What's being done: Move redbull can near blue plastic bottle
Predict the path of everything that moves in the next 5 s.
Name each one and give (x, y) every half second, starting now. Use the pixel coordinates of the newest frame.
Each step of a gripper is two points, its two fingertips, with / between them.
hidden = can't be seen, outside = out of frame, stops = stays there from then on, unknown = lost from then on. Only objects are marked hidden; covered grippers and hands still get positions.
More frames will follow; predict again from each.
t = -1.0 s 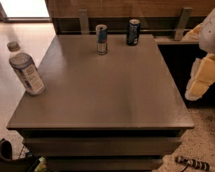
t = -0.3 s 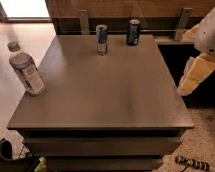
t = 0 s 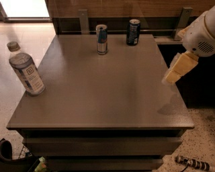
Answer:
robot gripper: (165, 82)/(179, 34) (147, 66)/(168, 25) (133, 49)/(160, 14) (129, 46)/(156, 14) (119, 47)/(143, 19) (106, 49)/(129, 25) (97, 49)/(118, 28) (94, 47)/(111, 30) (94, 43)/(104, 33) (94, 42)/(101, 34) (94, 41)/(99, 34)

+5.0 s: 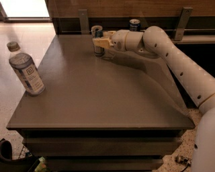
blue and silver Red Bull can: (98, 41) (98, 39) (97, 37) (93, 38) (83, 48) (72, 60) (62, 69) (52, 79) (49, 83) stops
robot gripper: (94, 41)/(99, 34) (93, 39)/(98, 32) (93, 38)/(98, 31) (88, 39)/(94, 31) (78, 49)/(85, 40) (66, 62)/(74, 51) (56, 71)/(63, 60) (45, 80)/(53, 69) (42, 86)/(50, 74) stops

